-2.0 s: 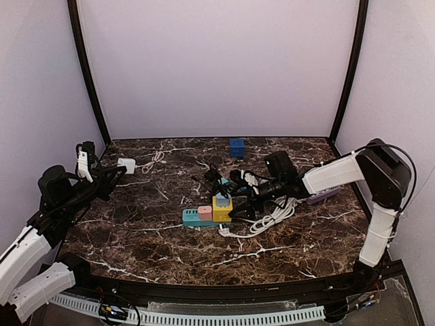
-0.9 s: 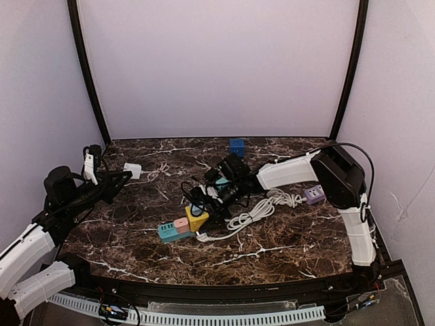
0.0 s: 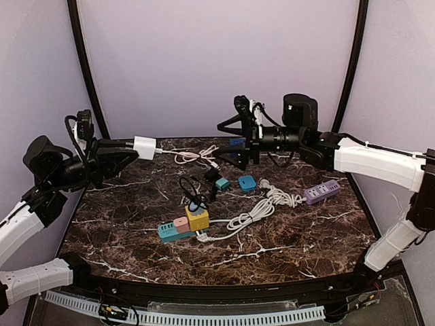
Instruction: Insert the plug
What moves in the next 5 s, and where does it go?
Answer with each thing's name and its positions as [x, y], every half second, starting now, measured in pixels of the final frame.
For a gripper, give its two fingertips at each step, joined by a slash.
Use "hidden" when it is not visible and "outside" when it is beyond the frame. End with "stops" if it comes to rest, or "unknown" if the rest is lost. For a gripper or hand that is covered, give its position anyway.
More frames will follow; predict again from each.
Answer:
white charger plug: [145, 147] [145, 145] [144, 145] [187, 171] [230, 197] [226, 223] [208, 225] [209, 215] [217, 212] stops
bundled white power cord: [248, 217] [248, 217] [248, 217] [248, 217] [248, 217] [248, 217] [247, 217] [239, 206] [236, 198] stops
thin pink cable: [194, 156] hidden [205, 182] [240, 204] [276, 226] [272, 246] hidden hidden hidden hidden hidden
robot's left gripper: [135, 145]/[135, 148] [137, 143]/[137, 146] [136, 143]/[136, 146] [148, 170]/[156, 187] [160, 207]/[167, 222] [181, 203]/[186, 219] [187, 210]/[191, 223] [180, 209]/[186, 223] [178, 201]/[183, 215] [184, 189]/[182, 208] [192, 189]/[186, 208]
robot's right gripper: [213, 156]/[217, 130] [153, 153]/[161, 129] [145, 156]/[146, 148] [184, 145]/[189, 139] [236, 192]/[242, 187] [229, 232]/[233, 226] [211, 230]/[215, 224] [210, 223]/[214, 217] [219, 215]/[223, 209] [224, 219]/[227, 213] [222, 221]/[224, 215]

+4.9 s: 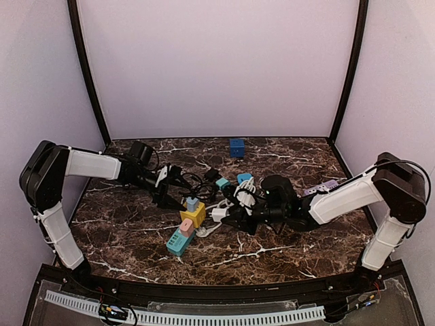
white charger plug: [220, 215] [218, 215] [218, 218] [218, 222] [217, 223] [218, 221] [224, 216] [222, 218] [222, 217] [217, 212] [218, 209]
teal power strip: [186, 233] [186, 233] [187, 235] [189, 239] [193, 238] [197, 234] [197, 233] [197, 233] [197, 233] [197, 229] [200, 229]
yellow cube socket: [193, 214] [194, 213] [195, 216] [196, 219] [199, 217] [201, 213] [202, 212] [203, 212] [203, 212] [201, 208] [203, 207]
pink plug: [186, 227] [186, 227] [188, 229] [191, 233] [194, 232] [199, 227] [199, 226] [199, 226] [199, 226] [200, 221] [203, 221]
light blue charger with black cable: [192, 203] [193, 203] [194, 206] [196, 210] [198, 207] [201, 203] [202, 202] [202, 202] [202, 202] [202, 198] [203, 198]
robot's left gripper: [191, 187]/[185, 207] [192, 197]/[185, 214] [192, 199]/[189, 210] [192, 204]/[190, 217] [194, 202]/[193, 214] [196, 199]/[196, 212] [197, 199]/[197, 211] [197, 199]/[197, 211] [197, 199]/[197, 211] [197, 196]/[198, 208] [197, 194]/[198, 206]
robot's right gripper: [222, 221]/[225, 214] [221, 220]/[223, 214] [216, 217]/[219, 211] [220, 229]/[222, 223] [219, 230]/[221, 224] [221, 226]/[223, 220] [225, 221]/[227, 215] [224, 224]/[226, 218] [223, 222]/[225, 216] [218, 218]/[219, 212] [218, 216]/[219, 209]

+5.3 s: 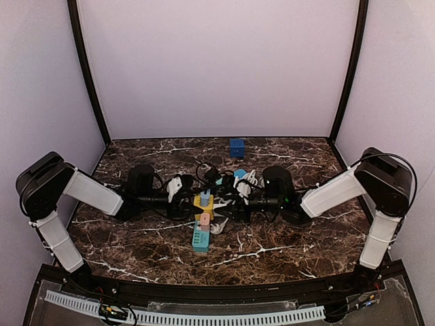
white charger plug: [220, 207] [205, 202] [189, 196] [180, 193] [180, 194] [181, 194] [182, 194] [181, 207] [177, 218] [175, 212] [175, 209]
teal power strip: [202, 229] [192, 225] [183, 221] [177, 219] [176, 218] [176, 218] [179, 220] [186, 235] [191, 245] [193, 236] [193, 233]
yellow cube socket: [204, 207] [189, 205] [174, 203] [165, 202] [166, 202] [166, 202] [168, 203] [171, 220] [173, 235] [174, 228] [175, 226]
pink plug: [205, 221] [194, 217] [184, 212] [178, 209] [178, 210] [179, 210] [180, 211] [186, 224] [191, 234] [191, 226] [192, 223]
light blue charger with black cable: [205, 198] [190, 195] [174, 192] [165, 191] [166, 191] [166, 191] [168, 192] [170, 209] [171, 225] [172, 217] [172, 215]
black power adapter: [212, 175] [202, 168] [191, 162] [185, 158] stops
small teal charger: [221, 181] [201, 175] [181, 169] [169, 166] [169, 166] [169, 166] [167, 167] [162, 169] stops
flat blue square adapter: [241, 175] [229, 169] [218, 163] [211, 159] stops
bundled white power cord: [239, 187] [216, 180] [192, 174] [177, 170] [177, 170] [177, 170] [176, 172] [161, 191] [143, 213] [138, 216] [137, 215]
thin pink cable: hidden hidden hidden [198, 182] [199, 182] [200, 181] [199, 181] [188, 191] [178, 203] hidden hidden
robot's left gripper: [195, 196]/[198, 207] [170, 187]/[179, 194] [154, 193]/[165, 198] [154, 197]/[167, 204] [150, 205]/[167, 218] [115, 190]/[134, 193] [103, 186]/[121, 185] stops
robot's right gripper: [215, 211]/[219, 196] [227, 209]/[233, 193] [217, 188]/[230, 177] [228, 188]/[248, 177] [222, 191]/[243, 178] [181, 236]/[197, 217] [184, 233]/[196, 220] [196, 243]/[202, 232] [212, 256]/[211, 243] [210, 240]/[208, 223] [211, 227]/[209, 205]

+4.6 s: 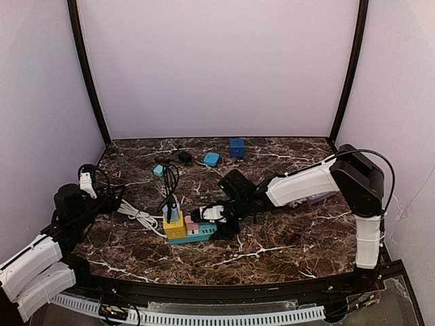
black power adapter: [185, 158] [185, 158] [185, 158] [185, 158] [185, 158] [185, 158] [185, 158] [185, 158] [186, 162] [191, 176] [195, 189]
robot's left gripper: [103, 189]/[121, 187] [103, 190]/[121, 188] [106, 179]/[125, 180] [132, 164]/[150, 168] [144, 154]/[162, 156] [151, 161]/[165, 165] [168, 151]/[170, 169] [180, 142]/[178, 158] [189, 149]/[184, 161] [198, 178]/[192, 185] [197, 184]/[192, 190]
robot's right gripper: [211, 239]/[208, 220] [211, 217]/[211, 196] [223, 186]/[237, 170] [225, 194]/[238, 176] [221, 193]/[233, 175] [219, 194]/[231, 177] [221, 179]/[235, 163] [223, 182]/[237, 168] [221, 185]/[235, 172] [223, 188]/[238, 175] [224, 189]/[239, 175]

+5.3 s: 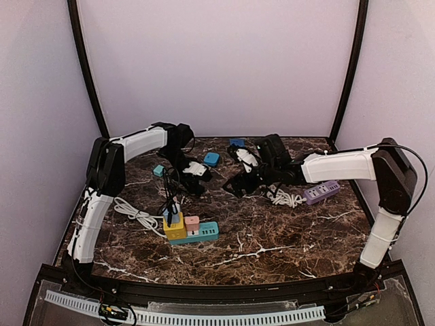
white charger plug: [175, 209] [175, 209] [175, 209] [175, 209] [175, 209] [175, 209] [174, 209] [174, 208] [171, 206] [168, 202] [173, 204]
teal power strip: [194, 233] [194, 233] [194, 233] [194, 233] [194, 233] [194, 233] [193, 232] [193, 231] [192, 226] [191, 217] [196, 218]
yellow cube socket: [175, 226] [175, 226] [175, 226] [175, 226] [175, 226] [175, 226] [175, 226] [175, 225] [175, 222] [175, 216] [181, 218]
pink plug: [192, 223] [192, 223] [192, 223] [192, 223] [192, 223] [192, 223] [192, 223] [192, 221] [191, 216] [188, 206] [193, 207]
light blue charger with black cable: [172, 215] [172, 215] [172, 215] [172, 215] [172, 215] [172, 215] [172, 215] [172, 214] [172, 211] [173, 207] [179, 208]
black power adapter: [196, 189] [199, 149] [216, 138] [214, 140] [213, 141] [225, 148] [225, 180] [219, 220] [218, 220] [221, 186] [223, 192]
robot's left gripper: [196, 185]/[194, 188] [199, 145]/[198, 150] [208, 123]/[207, 131] [211, 132]/[210, 139] [210, 134]/[210, 141] [208, 126]/[208, 160] [150, 132]/[158, 154] [151, 184]/[158, 199] [153, 193]/[161, 204] [145, 191]/[153, 203] [159, 196]/[157, 207]
robot's right gripper: [224, 188]/[240, 174] [225, 170]/[244, 158] [234, 115]/[249, 108] [217, 147]/[230, 137] [213, 147]/[216, 145] [224, 153]/[228, 149] [241, 192]/[243, 187] [225, 243]/[227, 240] [222, 223]/[225, 221] [221, 186]/[224, 184] [215, 211]/[217, 207]

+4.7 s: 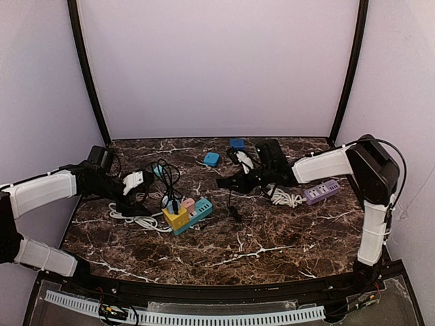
white charger plug: [168, 202] [176, 204] [183, 207] [191, 206] [193, 205] [192, 204] [192, 204] hidden hidden hidden hidden
teal power strip: [191, 216] [198, 218] [206, 221] [213, 219] [216, 218] [216, 218] [216, 218] [216, 217] [215, 217] [216, 214] [219, 204]
yellow cube socket: [175, 216] [184, 219] [192, 222] [200, 220] [203, 219] [203, 219] [204, 219] [205, 219] [205, 219] [208, 216] [215, 207]
pink plug: [188, 206] [196, 208] [204, 210] [211, 208] [214, 206] [214, 206] [214, 206] [214, 206] [214, 206] [214, 205] hidden
light blue charger with black cable: [173, 206] [182, 209] [190, 212] [198, 210] [202, 209] [202, 209] [203, 208] [204, 207] [205, 206] [208, 203] [215, 192]
black power adapter: [224, 183] [222, 196] [221, 210] [226, 216] [230, 217] [233, 215] [235, 212] [236, 212] [236, 212] [238, 211] [243, 205]
bundled white power cord: [135, 217] [140, 224] [145, 231] [150, 234] [154, 235] [154, 235] [154, 235] [155, 236] [157, 237] [162, 238] [175, 239]
thin pink cable: hidden hidden hidden hidden hidden [174, 198] hidden hidden hidden [160, 209] [166, 209]
robot's left gripper: [147, 191]/[150, 210] [164, 205]/[162, 213] [175, 217]/[175, 220] [188, 216]/[189, 218] [181, 194]/[185, 206] [193, 189]/[186, 207] [204, 196]/[195, 211] [206, 201]/[202, 209] [205, 203]/[201, 212] [208, 197]/[207, 205] [213, 188]/[215, 196]
robot's right gripper: [224, 185]/[228, 183] [209, 220]/[211, 215] [220, 220]/[222, 216] [230, 223]/[233, 220] [233, 220]/[236, 217] [236, 218]/[239, 215] [237, 215]/[240, 211] [237, 216]/[240, 213] [238, 215]/[240, 212] [241, 211]/[244, 207] [245, 203]/[247, 198]

